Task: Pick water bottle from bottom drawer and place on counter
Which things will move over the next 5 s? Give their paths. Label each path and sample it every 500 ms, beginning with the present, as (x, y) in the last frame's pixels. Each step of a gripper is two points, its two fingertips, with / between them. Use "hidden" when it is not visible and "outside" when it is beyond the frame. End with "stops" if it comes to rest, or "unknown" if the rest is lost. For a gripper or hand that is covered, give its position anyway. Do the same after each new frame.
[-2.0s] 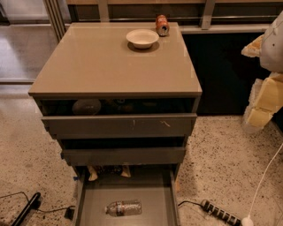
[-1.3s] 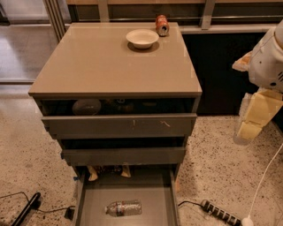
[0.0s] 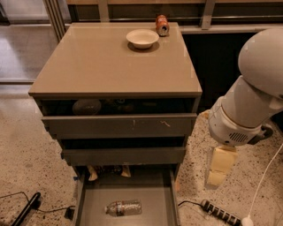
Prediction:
robot gripper: (210, 187)/(202, 114) (192, 172)/(185, 110) (176, 163)/(174, 107) (174, 161)/(171, 106) (168, 166)/(161, 114) (163, 180)/(154, 130) (163, 196)/(153, 147) (163, 201)/(151, 154) (162, 200)/(149, 155) (160, 196)/(147, 153) (157, 193)/(145, 151)

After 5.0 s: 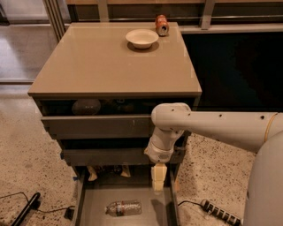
robot gripper: (157, 193)/(145, 151) (156, 200)/(143, 160) (154, 206)/(141, 169) (158, 211)/(145, 173) (158, 215)/(147, 172) (157, 217)/(149, 171) (153, 214)/(148, 167) (152, 215)/(146, 168) (141, 209)/(137, 166) (141, 210)/(136, 167) (140, 212)/(134, 170)

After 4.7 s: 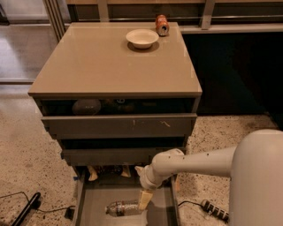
robot gripper: (141, 211)/(135, 168) (139, 212)/(133, 171) (138, 214)/(132, 174) (136, 217)/(131, 178) (135, 220)/(131, 182) (133, 222)/(128, 187) (132, 223)/(128, 186) (131, 223)/(128, 185) (128, 222)/(126, 185) (123, 222)/(121, 186) (120, 220)/(119, 188)

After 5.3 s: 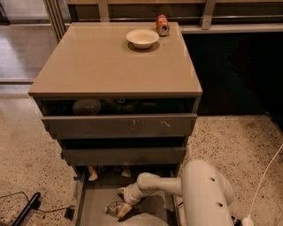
clear plastic water bottle: (124, 208) (124, 205) (123, 204) (127, 200) (134, 189) (135, 195) (141, 194) (157, 190) (164, 186) (167, 182) (171, 176)
robot gripper: (119, 218)/(118, 190) (117, 211)/(117, 195) (117, 210)/(117, 196) (120, 206)/(120, 192) (126, 196)/(127, 182) (127, 201)/(128, 186) (133, 200)/(134, 185) (149, 196)/(151, 180) (155, 192)/(158, 176) (158, 187)/(161, 171) (161, 182)/(165, 165)

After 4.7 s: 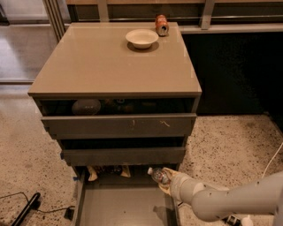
clear plastic water bottle: (169, 180) (171, 174) (173, 171) (174, 166) (174, 149) (173, 134) (171, 127) (156, 103) (142, 92) (132, 85) (128, 81)
robot gripper: (159, 185)/(163, 169) (161, 180)/(165, 163) (162, 177)/(167, 160) (162, 172)/(167, 154) (160, 156)/(164, 137) (157, 141)/(161, 121) (154, 134)/(158, 113) (139, 112)/(142, 91) (126, 101)/(128, 80) (116, 93)/(117, 73) (114, 90)/(114, 70)

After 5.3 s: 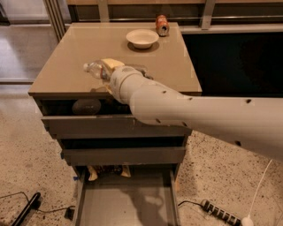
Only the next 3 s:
clear plastic water bottle: (116, 72) (102, 64) (98, 65) (95, 70) (93, 75) stops
robot gripper: (104, 81)/(102, 60) (92, 74)/(90, 54) (88, 75)/(85, 55) (85, 79)/(83, 60) (84, 84)/(81, 65) stops

